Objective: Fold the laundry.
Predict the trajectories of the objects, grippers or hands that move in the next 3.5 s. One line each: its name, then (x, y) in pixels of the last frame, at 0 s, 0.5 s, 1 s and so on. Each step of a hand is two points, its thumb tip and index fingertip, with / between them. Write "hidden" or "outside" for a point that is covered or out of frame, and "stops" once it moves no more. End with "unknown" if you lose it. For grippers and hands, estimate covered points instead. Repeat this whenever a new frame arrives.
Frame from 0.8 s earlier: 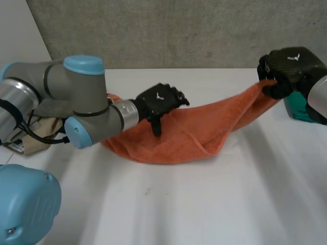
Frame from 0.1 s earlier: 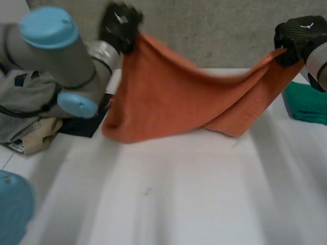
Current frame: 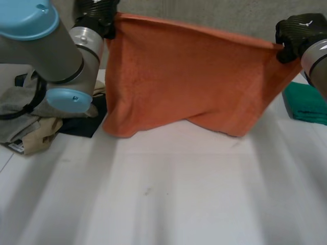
orange towel: (192, 76) (179, 105) (169, 129) (177, 129) (178, 130) (179, 88) (185, 89) (192, 156)
left black-gloved robot hand: (111, 36)/(115, 21) (99, 80)/(105, 70) (92, 119)/(101, 111) (71, 121)/(80, 110) (65, 100)/(73, 89) (70, 67)/(76, 56) (67, 104)/(74, 92) (67, 192)/(79, 182)
right black-gloved robot hand: (279, 58)/(279, 46) (264, 95)/(262, 84) (253, 124)/(249, 115) (289, 128)/(279, 118) (298, 111)/(286, 101) (290, 73)/(283, 62) (302, 104)/(294, 92) (321, 185)/(303, 176)

